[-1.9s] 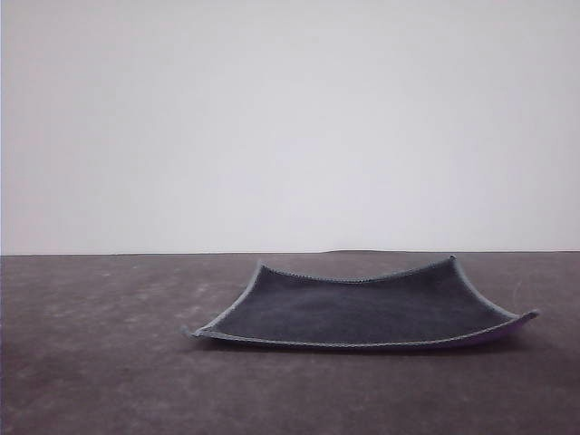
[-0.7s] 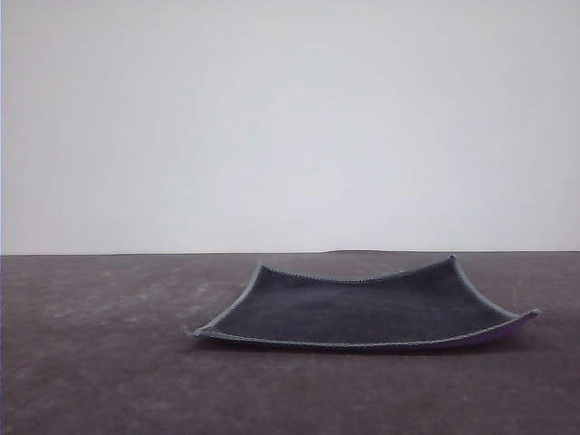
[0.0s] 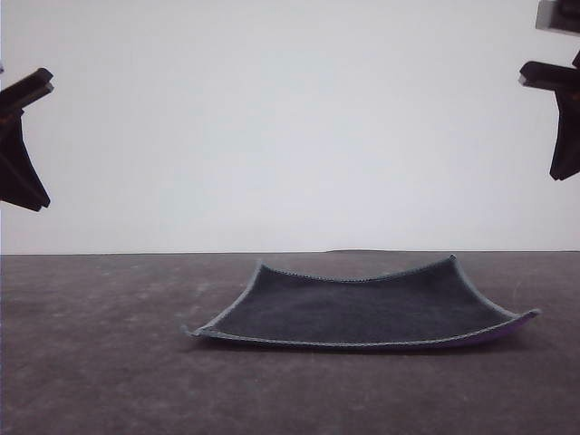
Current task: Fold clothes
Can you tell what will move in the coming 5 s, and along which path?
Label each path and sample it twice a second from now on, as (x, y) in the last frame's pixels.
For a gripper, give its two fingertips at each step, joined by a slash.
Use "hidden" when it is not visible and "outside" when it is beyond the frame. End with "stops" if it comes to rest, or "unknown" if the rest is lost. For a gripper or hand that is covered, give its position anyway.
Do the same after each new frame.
robot's left gripper: (33, 203)/(36, 202) (44, 211)/(75, 193) (155, 228)/(180, 209) (235, 252)/(256, 236) (261, 279)/(282, 264) (271, 278)/(281, 271) (270, 277)/(270, 277) (257, 278)/(257, 277) (239, 285)/(239, 284) (228, 285)/(228, 285) (218, 296)/(248, 258)
robot's right gripper: (549, 171)/(551, 171) (530, 177)/(573, 184) (481, 211)/(519, 224) (448, 256)/(480, 274) (423, 261)/(451, 281) (428, 269)/(441, 278) (424, 262)/(424, 262) (432, 257)/(432, 257) (450, 272)/(450, 272) (465, 279)/(465, 279) (456, 260)/(478, 297)

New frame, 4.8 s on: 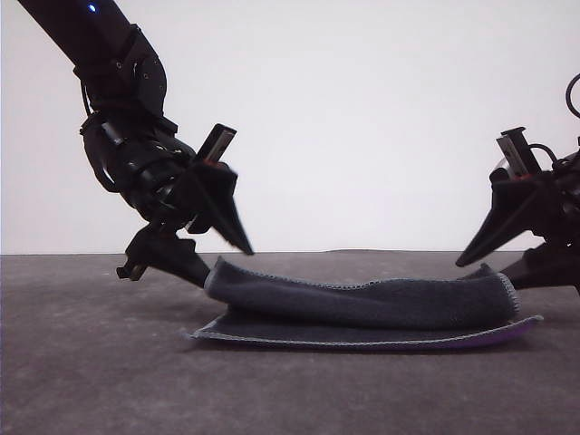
purple and grey cloth: (362, 314) (359, 314) (350, 305) (362, 315) (370, 322) (370, 322) (370, 322) (371, 322) (373, 322) (350, 321) (301, 315)
robot's left gripper: (221, 295)/(247, 262) (219, 290)/(252, 246) (247, 235)/(271, 183) (249, 146)/(267, 88) (187, 98)/(208, 52) (79, 93)/(113, 68) (53, 94)/(88, 72) (45, 95)/(81, 73) stops
robot's right gripper: (458, 265)/(474, 293) (460, 249)/(484, 288) (456, 172)/(475, 208) (470, 80)/(486, 118) (519, 52)/(543, 84) outside (555, 246)/outside (495, 305)/(531, 338) (469, 333)/(469, 334) (396, 286)/(396, 286) (317, 270)/(317, 270)

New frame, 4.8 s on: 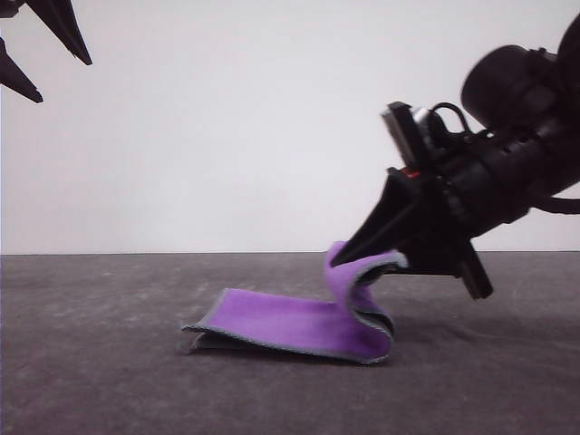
purple and grey cloth: (307, 316) (292, 314) (284, 314) (278, 314) stops
robot's left gripper: (44, 95)/(80, 73) (43, 96)/(80, 73) (43, 96)/(80, 73) (38, 98)/(74, 75) outside/(18, 57) outside outside outside outside outside outside
robot's right gripper: (336, 267)/(336, 267) (291, 259)/(292, 259) (270, 237)/(288, 268) (285, 230)/(304, 260) (410, 100)/(434, 116) outside outside stops

